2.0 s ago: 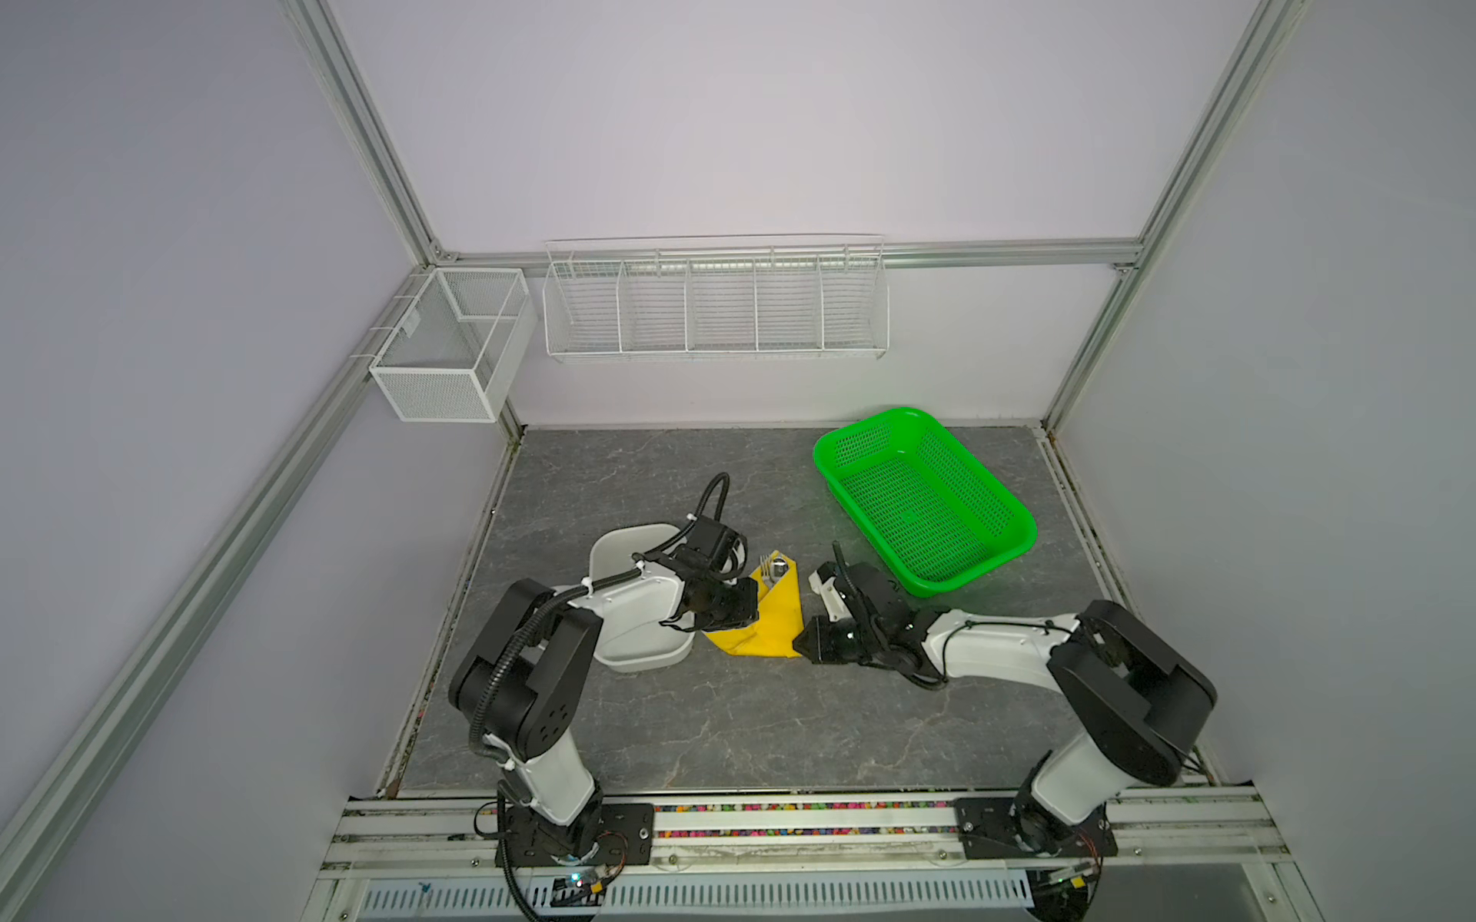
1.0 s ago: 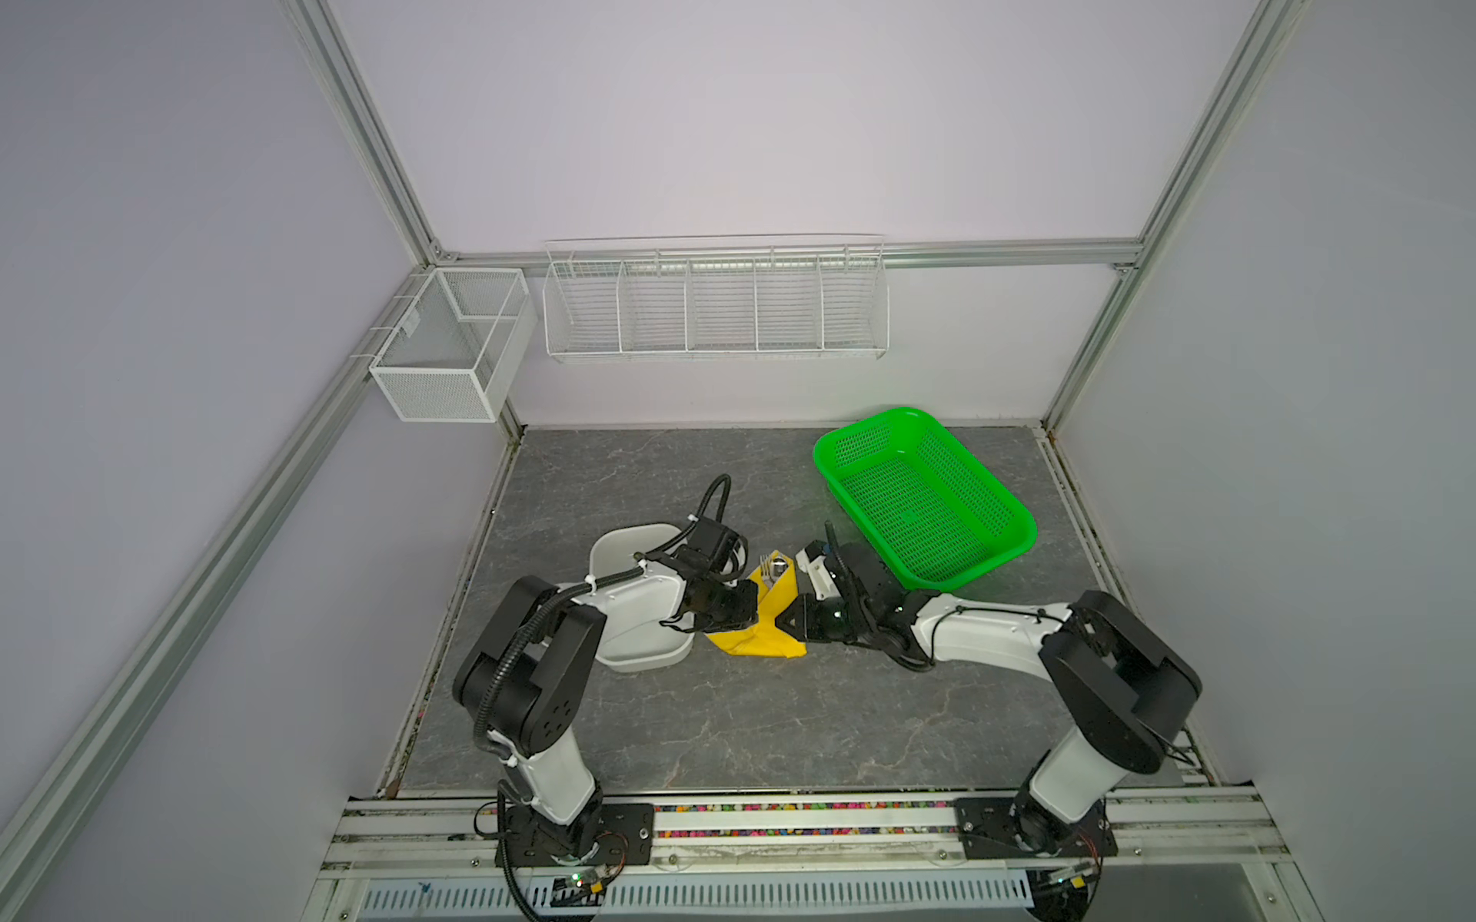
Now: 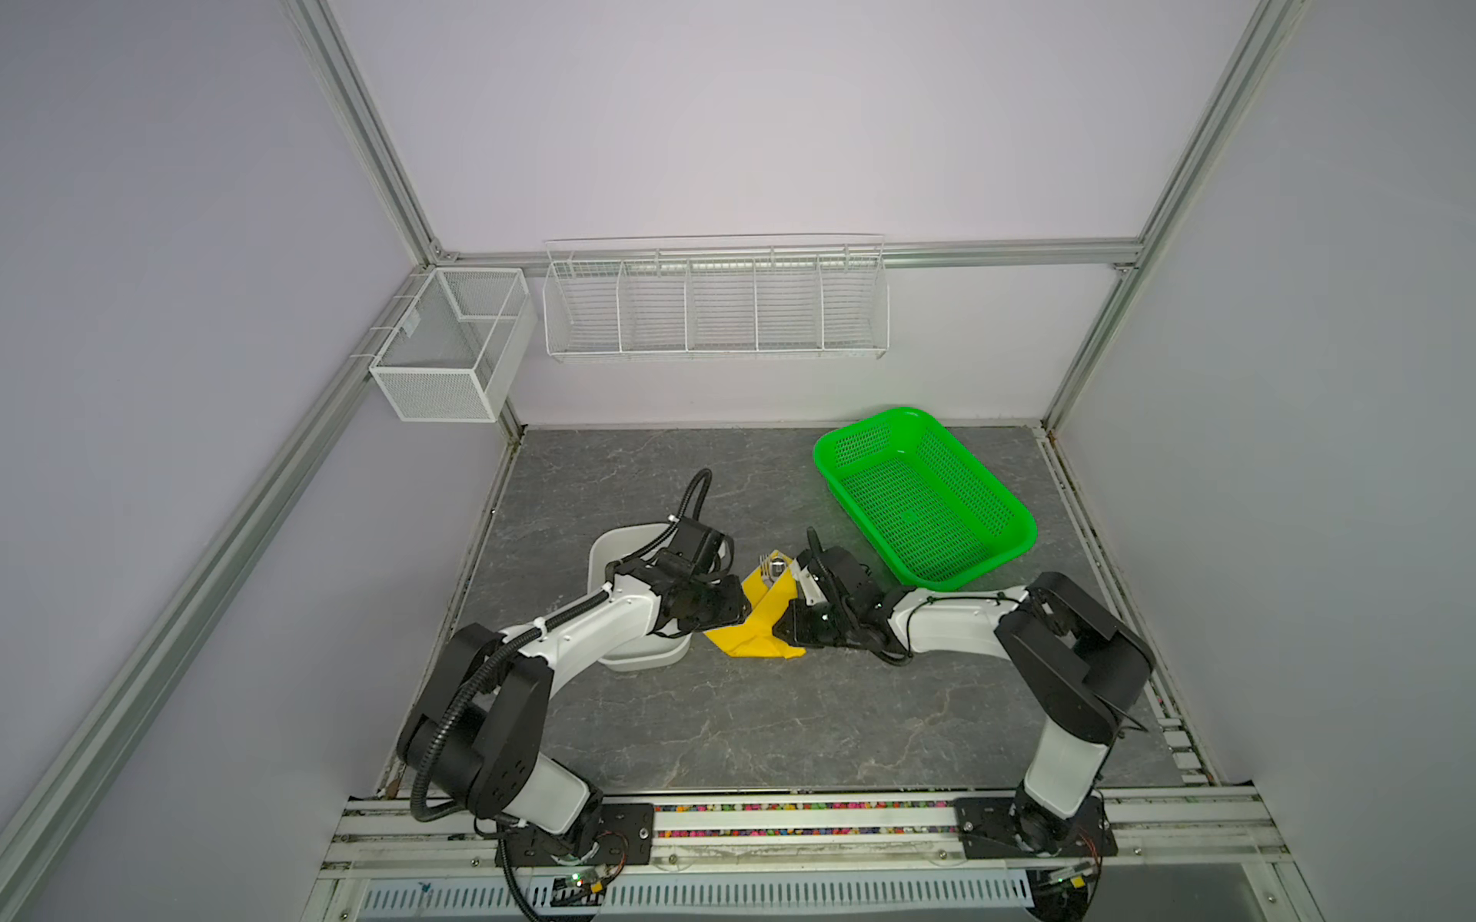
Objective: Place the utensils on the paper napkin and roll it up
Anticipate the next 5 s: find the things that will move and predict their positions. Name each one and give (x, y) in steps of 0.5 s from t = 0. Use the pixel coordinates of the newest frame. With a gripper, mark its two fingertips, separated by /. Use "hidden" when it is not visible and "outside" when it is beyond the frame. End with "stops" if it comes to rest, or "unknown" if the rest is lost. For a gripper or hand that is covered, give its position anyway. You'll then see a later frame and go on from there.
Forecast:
white plastic tray: (637, 595) (614, 590) stops
left gripper: (747, 615)/(752, 604) (707, 617)/(712, 606) (702, 624)/(707, 612) (710, 624)/(715, 614) (724, 619)/(729, 612) (733, 618)/(738, 611) (736, 618)/(740, 611) (734, 613)/(739, 606) (747, 603)/(750, 598) (768, 598)/(770, 593) (778, 600)/(780, 595)

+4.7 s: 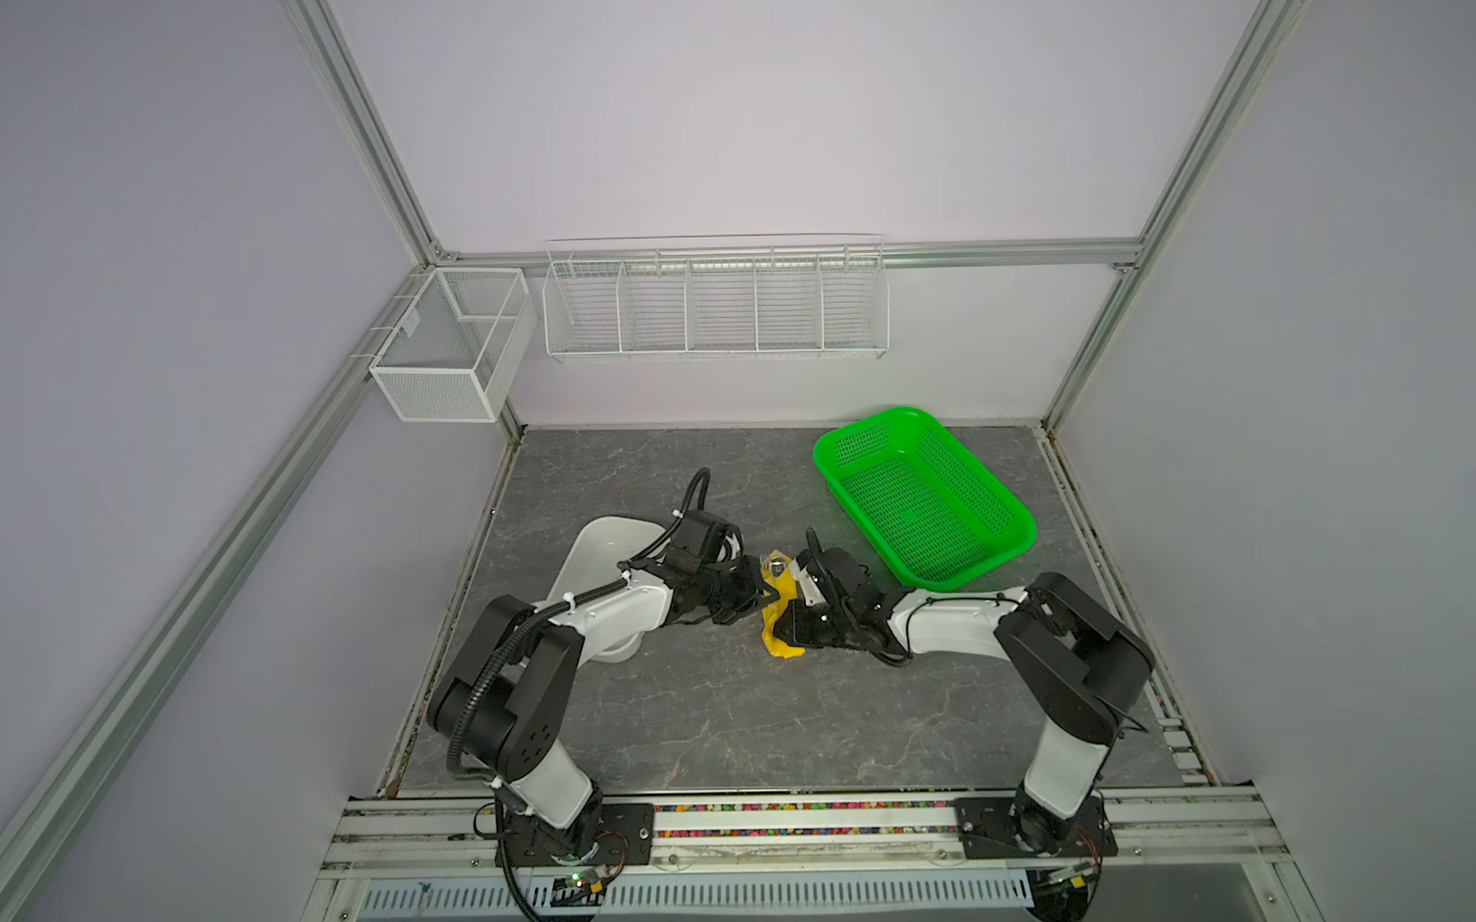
left gripper: (775, 597)/(777, 592) (779, 602)/(782, 597) (786, 602)/(789, 597) (800, 602)/(803, 597) (803, 609)/(805, 604) (805, 609)/(807, 604) (805, 609)/(807, 604) (805, 609)/(807, 604) (798, 609)/(801, 603) (792, 614)/(794, 607) (786, 637)/(788, 630)
right gripper: (775, 632)/(773, 625) (782, 636)/(779, 629) (793, 638)/(791, 632) (791, 641)/(789, 634) (796, 641)/(793, 632) (814, 634)/(812, 625) (793, 622)/(791, 613) (798, 622)/(796, 615) (803, 629)/(801, 622) stops

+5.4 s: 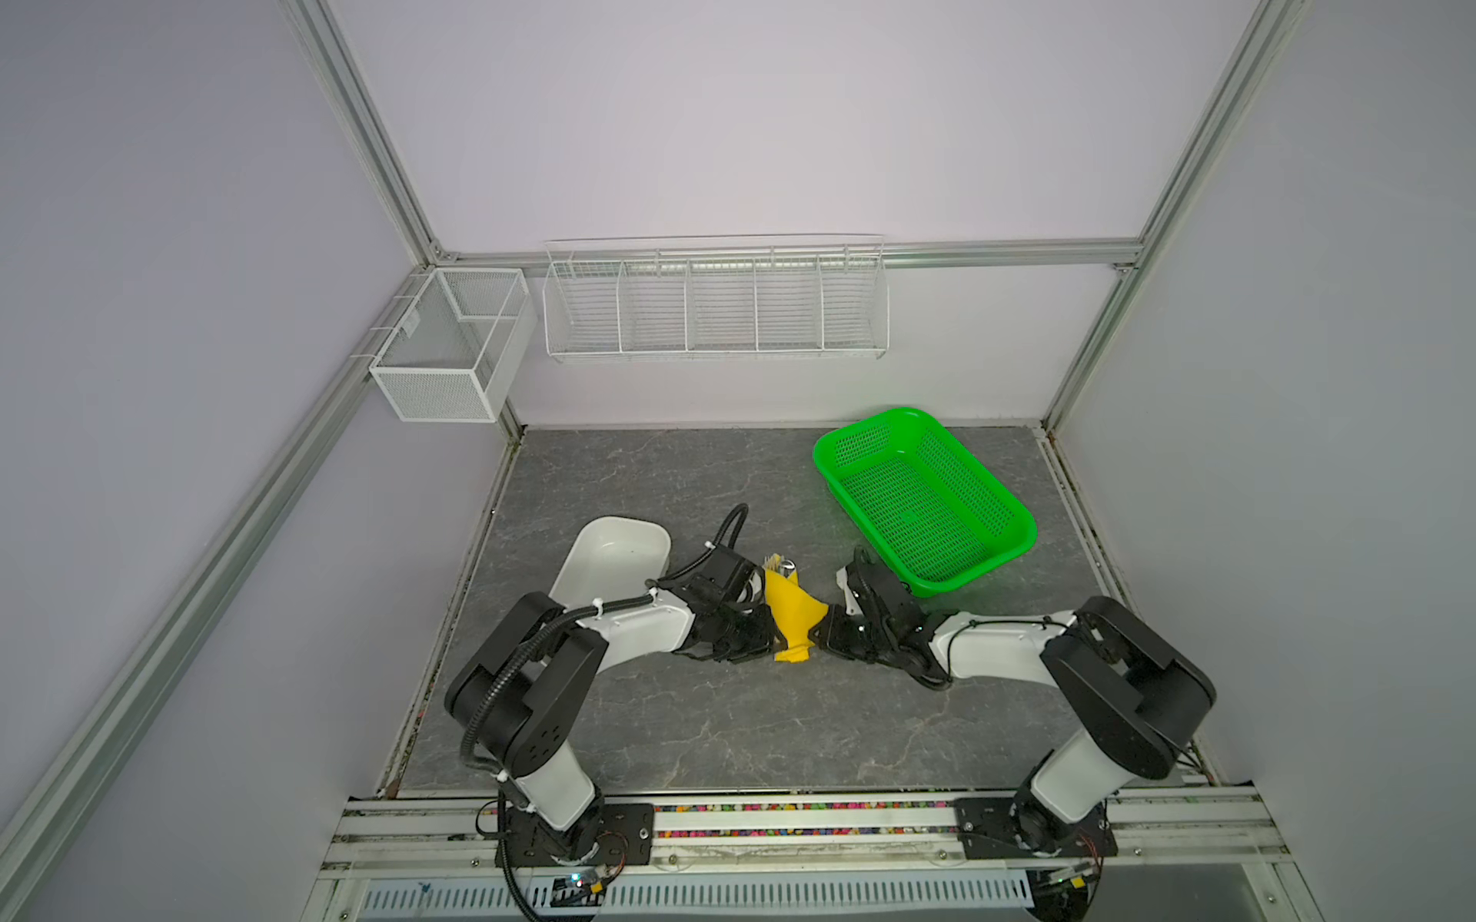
right gripper: (809, 636)/(807, 629) (809, 636)/(807, 629) (809, 636)/(807, 629) (810, 636)/(808, 629) (812, 636)/(810, 629) (814, 636)/(812, 629) (808, 606)/(805, 597) (792, 610)/(790, 601) stops

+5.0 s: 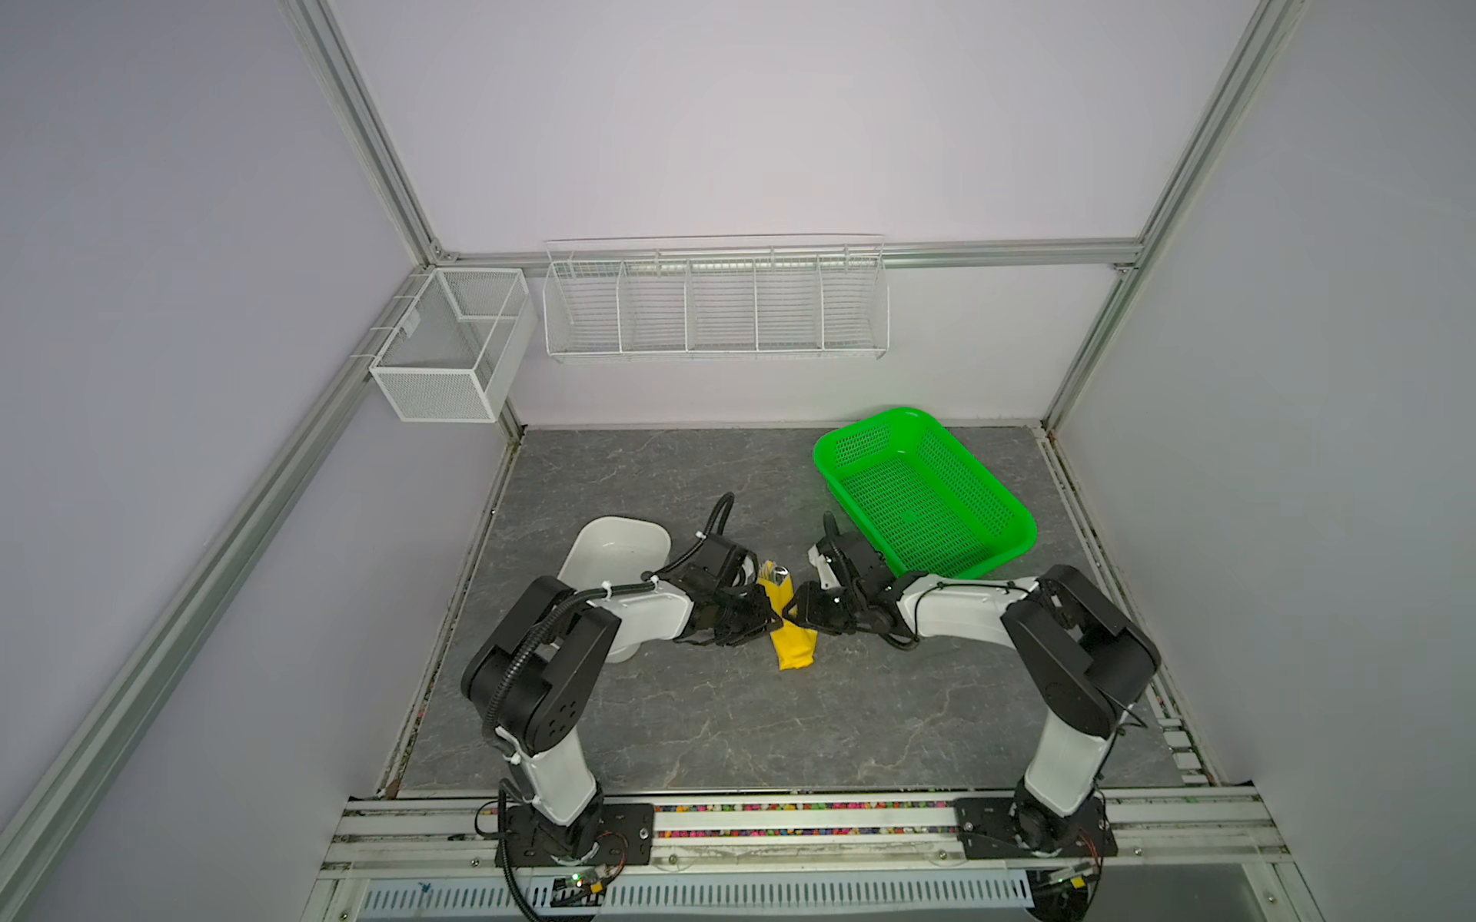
yellow paper napkin: (789, 618) (786, 618) (786, 620) (786, 615) (787, 604) (789, 592) (791, 583) (791, 577) stops
metal utensils: (786, 611) (784, 611) (786, 613) (786, 606) (785, 592) (787, 579) (790, 570) (791, 565) stops
left gripper: (779, 627)/(782, 620) (779, 627)/(782, 620) (768, 615)/(772, 605) (764, 611)/(769, 599) (769, 598)/(776, 584) (773, 580)/(784, 563) (776, 568)/(789, 551) (778, 566)/(790, 551) (781, 559)/(792, 547) (785, 551)/(795, 540) (786, 547)/(794, 536)
right gripper: (784, 615)/(782, 609) (782, 618)/(779, 611) (788, 620)/(785, 613) (789, 615)/(786, 608) (789, 599)/(787, 595) (792, 588)/(789, 583) (793, 579)/(791, 574) (794, 575)/(792, 571) stops

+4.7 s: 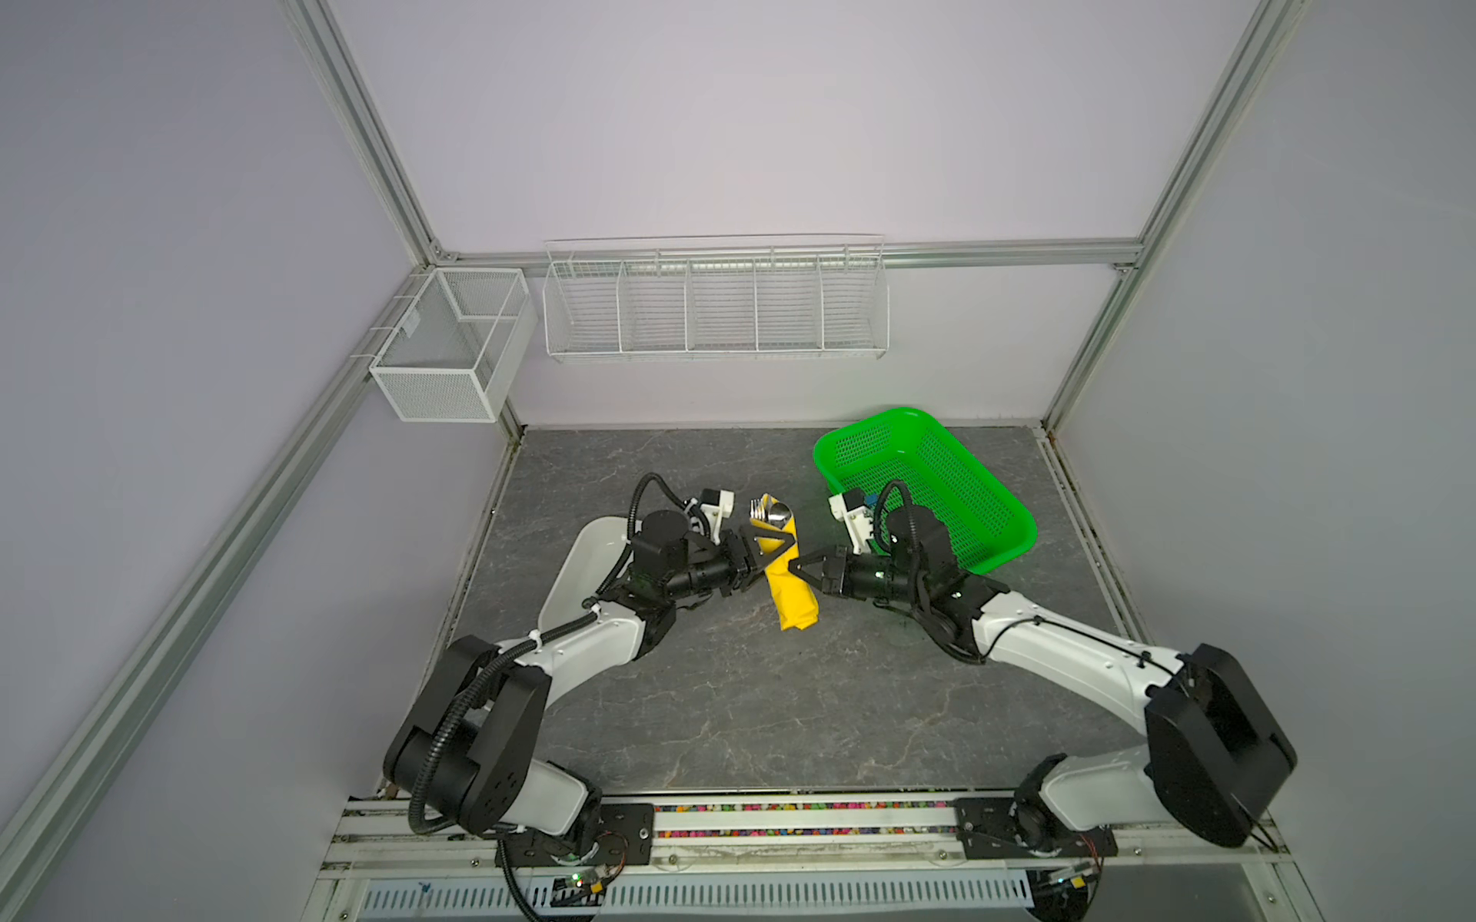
yellow paper napkin: (786, 569) (786, 568) (786, 567) (788, 566) (783, 561) (778, 558) (773, 558) (773, 560) (770, 556) (772, 530) (777, 503)
metal utensils: (784, 558) (784, 557) (784, 556) (779, 552) (772, 548) (768, 545) (759, 542) (759, 544) (758, 540) (758, 514) (761, 487)
green plastic basket: (925, 498) (925, 498) (925, 498) (925, 498) (925, 498) (925, 498) (925, 498) (923, 500) (896, 511) stops
left gripper: (786, 549)/(796, 537) (785, 546)/(794, 536) (784, 544)/(791, 535) (782, 540)/(789, 531) (776, 536)/(783, 527) (770, 532)/(777, 523) (761, 532)/(768, 523) (761, 532)/(768, 523) (759, 529)/(766, 519) (760, 503)/(767, 493) (763, 477)/(773, 464)
right gripper: (789, 567)/(786, 562) (789, 566)/(786, 560) (789, 565)/(786, 558) (806, 553)/(803, 541) (812, 556)/(805, 542) (807, 572)/(796, 553) (883, 528)/(874, 500) (885, 562)/(878, 543) (835, 567)/(829, 550) (833, 550)/(820, 532) (800, 561)/(786, 545)

